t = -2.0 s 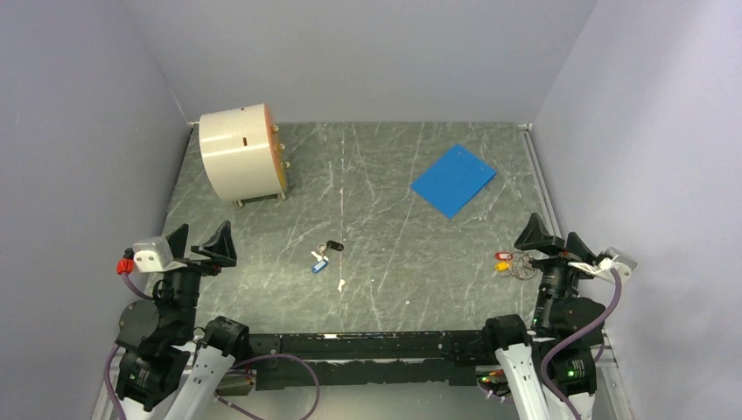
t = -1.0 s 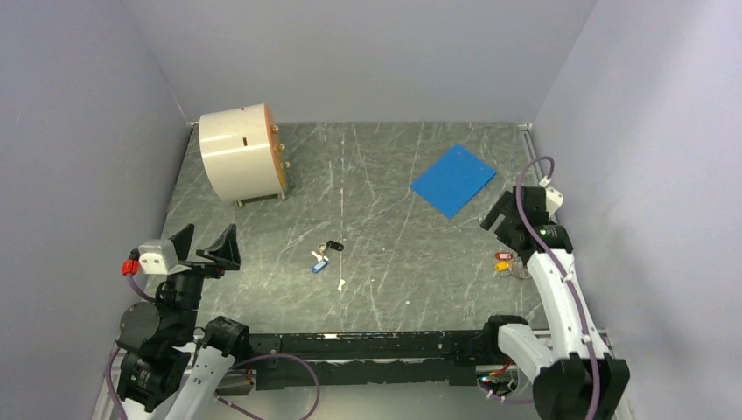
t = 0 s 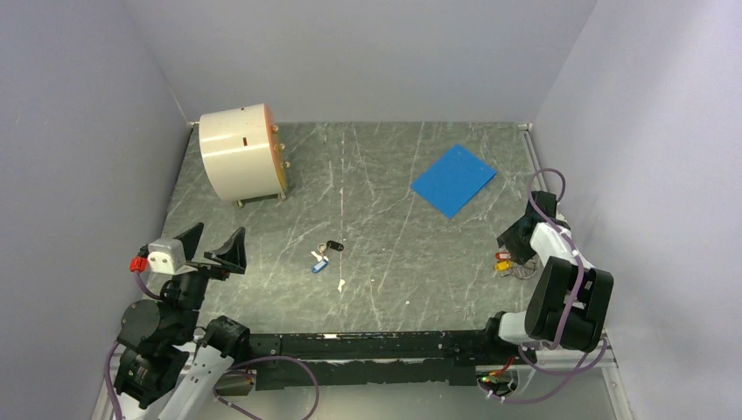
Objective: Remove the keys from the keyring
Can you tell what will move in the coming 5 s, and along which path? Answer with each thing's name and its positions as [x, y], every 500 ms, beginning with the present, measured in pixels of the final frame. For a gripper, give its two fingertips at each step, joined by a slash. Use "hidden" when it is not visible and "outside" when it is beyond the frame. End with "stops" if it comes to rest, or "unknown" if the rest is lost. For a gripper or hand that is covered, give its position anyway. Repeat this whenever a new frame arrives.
metal keyring with red- and yellow-tagged keys: [516, 265] [509, 260] [489, 256] [444, 252] [417, 252] [395, 253] [384, 254] [384, 254] [384, 254] [383, 252] [382, 246]
robot's left gripper: [203, 221]/[242, 225] [205, 221]/[244, 226] [206, 221]/[245, 226] [209, 221]/[248, 228] [217, 220]/[255, 228] [226, 218]/[263, 226] [231, 217]/[268, 225] stops
robot's right gripper: [503, 247]/[513, 258] [505, 248]/[511, 255] [474, 246]/[476, 247] [426, 243]/[426, 243] [410, 240]/[411, 240] [395, 230]/[395, 230] [395, 234]/[398, 234] [373, 258]/[379, 256] [366, 253]/[377, 250] [365, 250]/[375, 247] [370, 248]/[371, 248]

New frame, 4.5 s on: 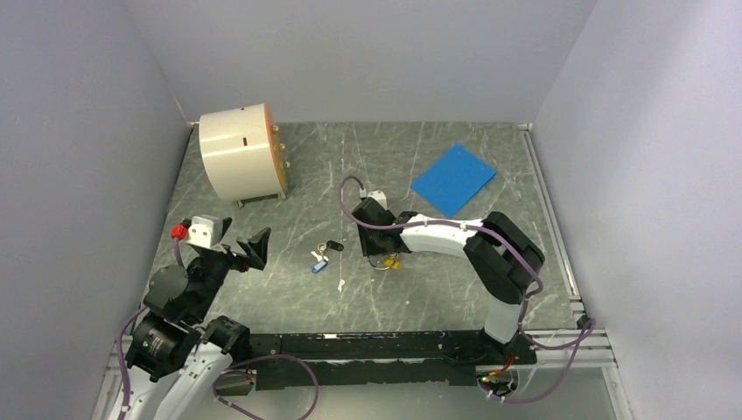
metal keyring with red- and yellow-tagged keys: [383, 252] [381, 246] [353, 245] [346, 245] [345, 245] [347, 244] [352, 244] [386, 242] stops
robot's right gripper: [365, 250]/[376, 248] [370, 247]/[371, 247] [359, 227]/[359, 227] [355, 229]/[358, 227] [359, 257]/[366, 256] [356, 250]/[363, 250] [363, 247]/[363, 247] [410, 249]/[413, 249] [385, 247]/[396, 244] [376, 243]/[386, 242] [372, 246]/[378, 246]

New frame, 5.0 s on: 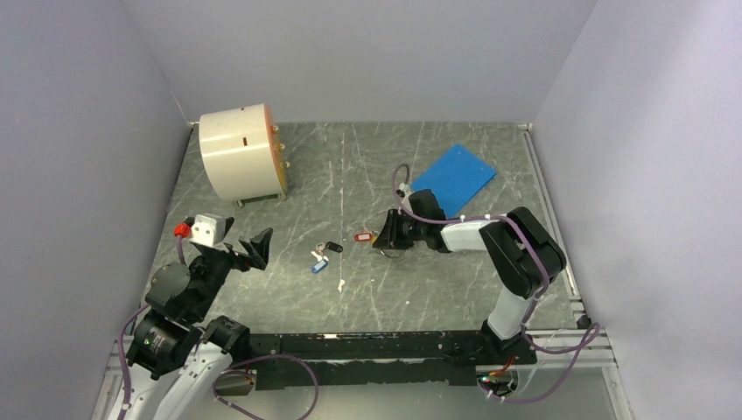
metal keyring with red- and yellow-tagged keys: [386, 242] [383, 228] [386, 219] [392, 226] [398, 228] [393, 266] [392, 266] [392, 266] [392, 266] [393, 266] [392, 274]
robot's left gripper: [234, 217]/[270, 226] [234, 217]/[270, 226] [234, 217]/[271, 226] [246, 216]/[281, 227] [246, 217]/[281, 228] [247, 217]/[282, 228] [251, 216]/[285, 228] [252, 216]/[286, 229] [254, 216]/[288, 228] [256, 216]/[289, 229] [261, 218]/[293, 230]
robot's right gripper: [373, 246]/[377, 246] [371, 229]/[371, 229] [365, 212]/[365, 212] [379, 236]/[379, 236] [383, 229]/[383, 229] [380, 277]/[384, 274] [384, 255]/[395, 250] [380, 252]/[388, 250] [378, 250]/[378, 250] [380, 251]/[380, 251] [372, 274]/[373, 273]

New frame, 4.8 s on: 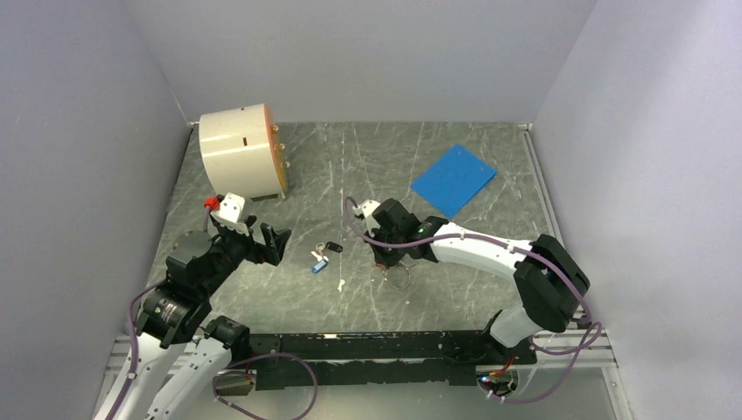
metal keyring with red- and yellow-tagged keys: [393, 270] [391, 280] [389, 281] [386, 278] [386, 265] [388, 258] stops
robot's left gripper: [257, 217]/[290, 229] [267, 219]/[298, 233] [282, 224]/[309, 237] [300, 232]/[323, 239] [334, 247]/[356, 260] [356, 245]/[374, 268] [369, 248]/[384, 274] [377, 246]/[391, 271] [386, 246]/[399, 270] [390, 251]/[397, 263] [392, 258]/[392, 258]
robot's right gripper: [377, 260]/[378, 260] [369, 284]/[373, 277] [371, 284]/[379, 276] [378, 286]/[385, 281] [389, 274]/[390, 274] [390, 268]/[390, 267] [391, 269]/[392, 269] [392, 269]/[393, 269] [391, 265]/[392, 265] [393, 262]/[393, 262] [399, 259]/[400, 258]

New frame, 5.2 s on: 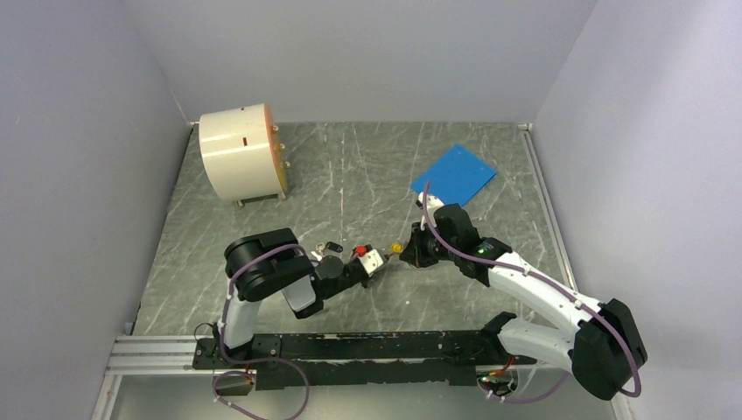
metal keyring with red- and yellow-tagged keys: [391, 254] [386, 251] [370, 251] [362, 248] [368, 255] [364, 255] [374, 260] stops
robot's left gripper: [389, 257]/[389, 257] [384, 245]/[384, 245] [380, 242]/[380, 242] [374, 232]/[374, 232] [365, 235]/[365, 235] [364, 241]/[364, 241] [367, 243]/[367, 243] stops
robot's right gripper: [402, 256]/[403, 256] [403, 259]/[404, 259] [397, 258]/[413, 249] [395, 240]/[419, 225] [389, 244]/[409, 226] [379, 250]/[396, 231] [373, 249]/[388, 230] [371, 247]/[386, 230] [372, 246]/[384, 234] stops

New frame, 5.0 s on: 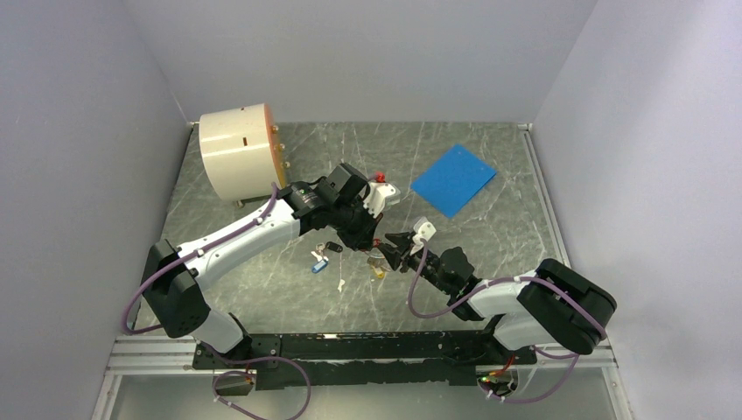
robot's left gripper: [371, 248]/[371, 248] [370, 247]/[370, 247] [367, 244]/[367, 244] [366, 244]/[366, 244] [367, 245]/[367, 245] [370, 243]/[370, 243] [374, 247]/[374, 247] [375, 246]/[375, 246] [380, 247]/[380, 247] [382, 251]/[382, 251] [386, 251]/[386, 251]
robot's right gripper: [376, 243]/[384, 234] [378, 240]/[380, 238] [380, 240]/[381, 238] [382, 240]/[383, 239] [383, 239]/[385, 237] [387, 237]/[389, 236] [389, 237]/[391, 236] [391, 238]/[393, 237] [396, 238]/[398, 237] [398, 241]/[400, 240] [402, 241]/[404, 240]

